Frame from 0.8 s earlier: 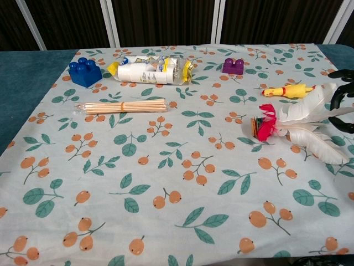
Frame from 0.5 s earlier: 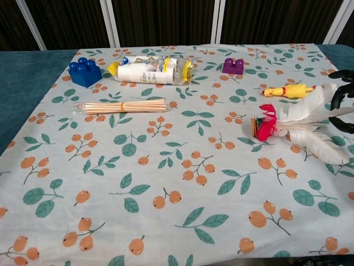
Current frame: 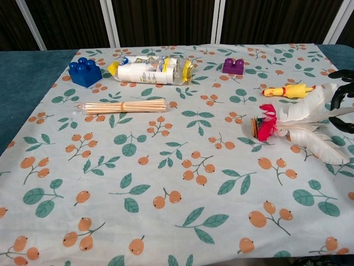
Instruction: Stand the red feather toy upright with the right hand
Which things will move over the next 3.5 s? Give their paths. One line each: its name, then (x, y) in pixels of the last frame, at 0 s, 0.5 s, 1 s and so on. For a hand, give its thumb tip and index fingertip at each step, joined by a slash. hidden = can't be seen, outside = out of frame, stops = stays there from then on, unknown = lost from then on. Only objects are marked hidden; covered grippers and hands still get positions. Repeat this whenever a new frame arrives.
red and white feather shuttlecock toy: (299, 123) (298, 121) (290, 114) (280, 107) (264, 100) (256, 96) stops
right robot hand: (330, 119)/(332, 109) (329, 115)/(330, 106) (312, 102)/(314, 92) (291, 89)/(288, 75) (270, 82)/(253, 47) (267, 67)/(243, 16) (321, 41)/(313, 0) outside

